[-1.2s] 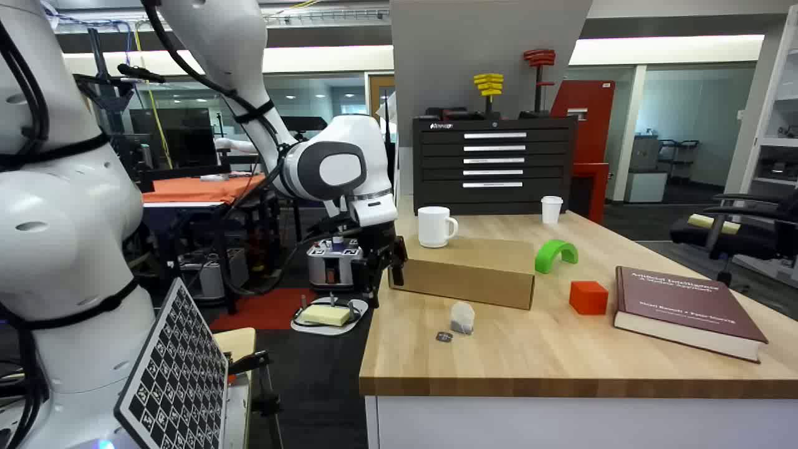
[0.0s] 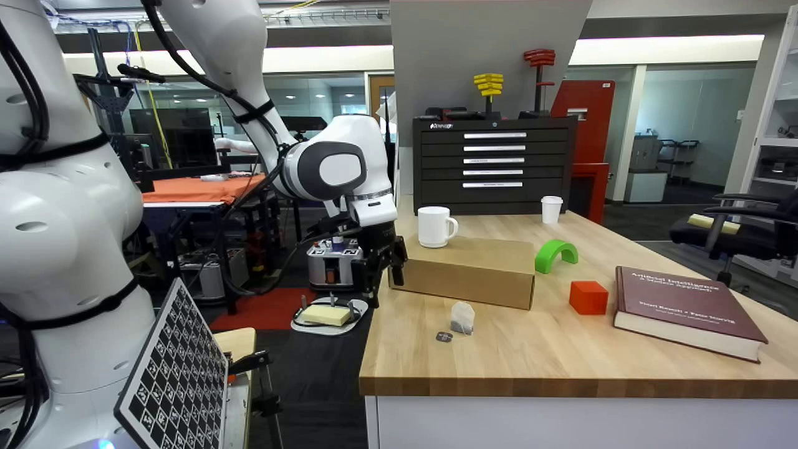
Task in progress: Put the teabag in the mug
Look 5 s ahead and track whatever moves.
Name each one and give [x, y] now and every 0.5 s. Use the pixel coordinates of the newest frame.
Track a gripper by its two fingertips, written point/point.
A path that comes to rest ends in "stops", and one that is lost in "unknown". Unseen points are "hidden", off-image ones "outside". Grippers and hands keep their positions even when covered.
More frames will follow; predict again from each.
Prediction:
white teabag: [463, 318] [463, 318] [463, 318] [463, 318] [463, 318] [463, 318] [463, 318] [463, 319] [462, 316] [462, 285] [470, 245]
gripper: [375, 305]/[398, 284] [375, 305]/[398, 284] [375, 305]/[398, 284] [384, 300]/[406, 279] [421, 280]/[440, 258] [448, 311]/[472, 288] [442, 331]/[467, 310] [452, 331]/[465, 320] [455, 330]/[458, 328] [453, 292]/[455, 290] [468, 256]/[469, 254]

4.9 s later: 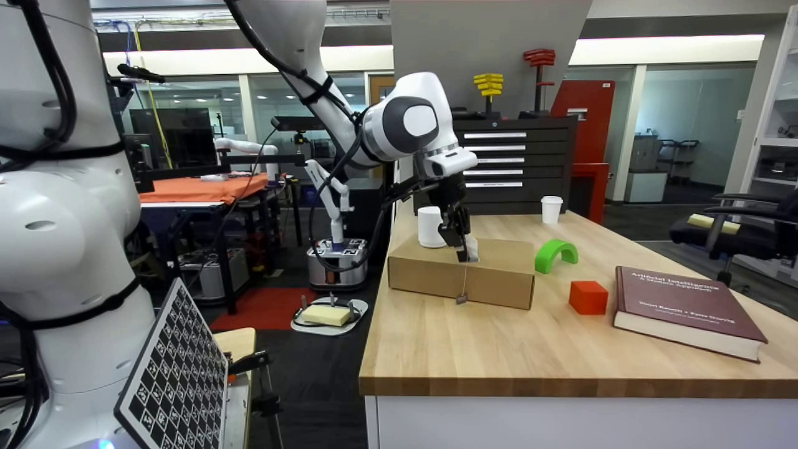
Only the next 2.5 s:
white teabag: [470, 248] [468, 227] [467, 204] [458, 193] [449, 195] [436, 203]
gripper: [465, 260]/[467, 257] [466, 239]/[467, 237] [463, 216]/[463, 214] [455, 202]/[455, 200] [445, 205]/[445, 203] [431, 210]/[431, 207]

